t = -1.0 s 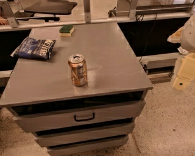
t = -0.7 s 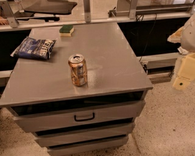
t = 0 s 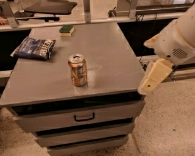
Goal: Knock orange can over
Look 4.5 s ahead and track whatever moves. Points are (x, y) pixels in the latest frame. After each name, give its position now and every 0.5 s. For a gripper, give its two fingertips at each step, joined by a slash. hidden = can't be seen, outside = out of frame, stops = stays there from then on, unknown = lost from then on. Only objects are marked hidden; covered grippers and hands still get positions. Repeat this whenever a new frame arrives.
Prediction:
orange can: (78, 70) (78, 70) (78, 70) (78, 70) (78, 70) (77, 68) (76, 61) (76, 56) stops
robot gripper: (141, 92)/(145, 44) (112, 90)/(121, 46) (92, 88)/(105, 49) (81, 88)/(96, 51) (71, 86)/(88, 52) (67, 79)/(86, 48) (70, 66)/(88, 36) (75, 54)/(93, 27) (82, 51)/(98, 24) (92, 56)/(105, 25)

